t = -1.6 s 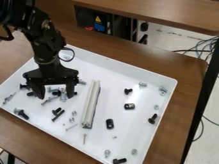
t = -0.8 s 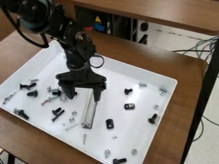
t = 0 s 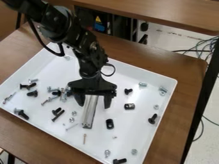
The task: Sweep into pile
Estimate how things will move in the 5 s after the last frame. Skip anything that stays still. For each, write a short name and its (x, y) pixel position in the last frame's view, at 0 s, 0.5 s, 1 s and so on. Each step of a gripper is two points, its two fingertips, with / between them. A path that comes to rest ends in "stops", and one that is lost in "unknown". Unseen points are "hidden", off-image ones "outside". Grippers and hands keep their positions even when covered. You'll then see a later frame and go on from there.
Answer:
aluminium bar sweeper: (91, 104) (93, 104) (94, 105) (110, 115) (125, 131) (132, 131) (143, 121) (146, 111) (117, 99) (88, 88) (62, 84)
black countersunk screw: (153, 119) (153, 119) (153, 119) (153, 119) (153, 119) hidden hidden hidden hidden (129, 95) (142, 108)
shiny black T-nut: (129, 106) (129, 106) (129, 106) hidden hidden hidden hidden (129, 106) hidden hidden (49, 93)
short silver bolt: (163, 89) (163, 89) (163, 89) (163, 89) (163, 89) (163, 90) (164, 90) (160, 88) (137, 80) (115, 72) (109, 72)
silver nut: (162, 93) (162, 93) (162, 93) (162, 93) (162, 93) hidden hidden hidden hidden (123, 79) (123, 79)
silver nut: (107, 153) (107, 153) (107, 153) (107, 153) (107, 153) (109, 152) (112, 151) (114, 151) stops
short black screw: (57, 93) (57, 93) (57, 93) (57, 93) (57, 93) (57, 93) (57, 93) (57, 93) (56, 93) (56, 93) (40, 93)
silver bolt: (53, 90) (53, 90) (53, 90) (53, 90) (53, 90) (53, 90) (53, 90) (53, 90) (53, 90) (53, 90) (38, 89)
silver bolt: (63, 97) (63, 97) (63, 97) (63, 97) (63, 97) (63, 97) (63, 97) (63, 97) (63, 97) (62, 98) (43, 100)
black robot gripper: (81, 106)/(107, 108) (84, 108)/(104, 110) (87, 110)/(102, 112) (100, 118)/(112, 124) (113, 128)/(123, 141) (121, 127)/(129, 140) (131, 121)/(142, 130) (133, 114)/(147, 119) (106, 103)/(119, 106) (78, 92)/(90, 93) (51, 88)/(64, 89)

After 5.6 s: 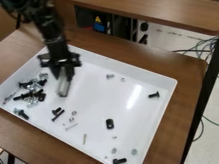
aluminium bar sweeper: (67, 76) (107, 92) (142, 113) (131, 106) (97, 89) (62, 79) (58, 73) (101, 94) (143, 126) (118, 126) (93, 125)
black countersunk screw: (154, 95) hidden hidden hidden hidden hidden hidden (73, 67) (72, 75) hidden hidden
short silver bolt: (110, 76) (111, 77) (110, 76) hidden hidden (102, 68) (102, 68) hidden (102, 68) stops
silver nut: (123, 79) hidden hidden hidden hidden (119, 77) (119, 77) hidden hidden hidden (119, 77)
silver nut: (134, 152) (134, 152) (134, 152) (134, 152) (134, 152) (134, 152) (134, 152) (134, 152) (134, 152) (115, 151) (97, 151)
black socket bolt: (119, 161) (119, 161) (119, 161) (119, 161) (119, 161) (119, 161) (119, 161) (119, 161) (119, 161) (102, 155) (84, 149)
black robot gripper: (57, 79)/(70, 81) (96, 95)/(108, 100) (129, 115)/(142, 122) (120, 109)/(133, 113) (87, 94)/(99, 96) (53, 84)/(65, 84) (50, 78)/(62, 79) (92, 99)/(105, 101) (133, 132)/(148, 135) (107, 130)/(122, 134) (82, 129)/(96, 133)

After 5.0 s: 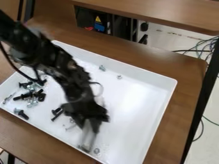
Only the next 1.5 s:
aluminium bar sweeper: (93, 125) (75, 117) (56, 108) (41, 101)
black socket bolt: (84, 149) (65, 138) (46, 128) (31, 119)
long thin silver screw: (72, 127) (67, 126) (62, 125) (59, 124)
silver nut: (72, 120) (62, 117) (52, 114) (44, 112)
black flanged bolt: (19, 98) (17, 98) (14, 98) (13, 98)
short black screw: (28, 95) (26, 95) (24, 95) (23, 95)
silver bolt: (35, 101) (31, 102) (27, 103) (23, 104)
black robot gripper: (82, 129)/(96, 133) (63, 119)/(77, 123) (44, 109)/(58, 114) (29, 101)/(43, 106)

